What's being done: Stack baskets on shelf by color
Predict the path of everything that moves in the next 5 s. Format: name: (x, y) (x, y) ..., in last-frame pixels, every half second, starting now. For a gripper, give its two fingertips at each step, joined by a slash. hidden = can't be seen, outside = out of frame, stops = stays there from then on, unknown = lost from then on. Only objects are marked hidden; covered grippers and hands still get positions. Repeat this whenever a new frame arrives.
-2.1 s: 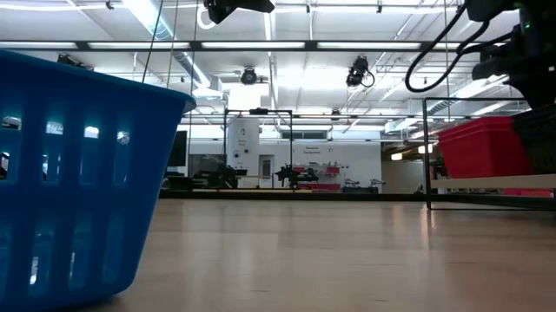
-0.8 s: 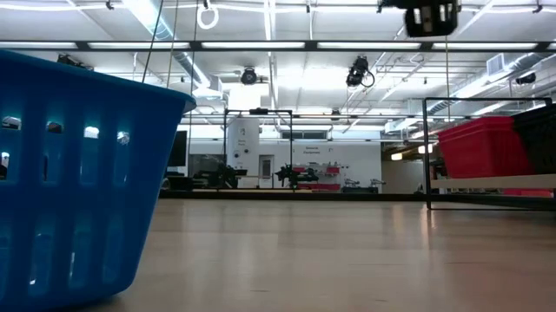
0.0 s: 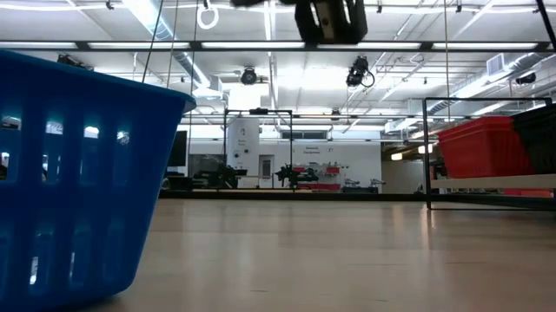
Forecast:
blue plastic basket: (74, 178) (74, 178) (105, 122) (213, 52) (388, 10) hidden hidden hidden hidden hidden hidden
robot's right gripper: outside/(246, 5) (140, 116)/(185, 153) (157, 176)/(183, 192) (300, 94)/(301, 95) (442, 2)/(442, 3) outside outside outside outside outside outside

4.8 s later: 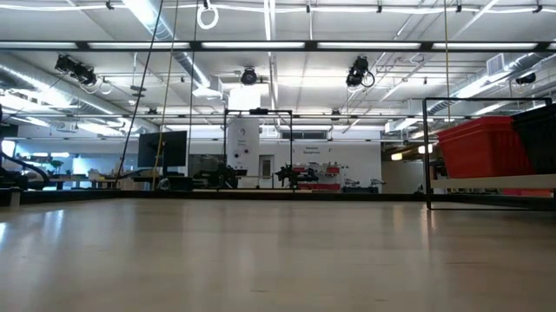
robot's left gripper: outside outside outside outside (170, 8)/(170, 8) (145, 32)/(145, 32) (141, 49)/(141, 49) (149, 61)/(149, 61) stops
robot's right gripper: outside outside outside (428, 9)/(428, 9) (442, 9)/(442, 9) (447, 21)/(447, 21) (441, 32)/(441, 32) (437, 43)/(437, 44) (435, 51)/(435, 51) stops

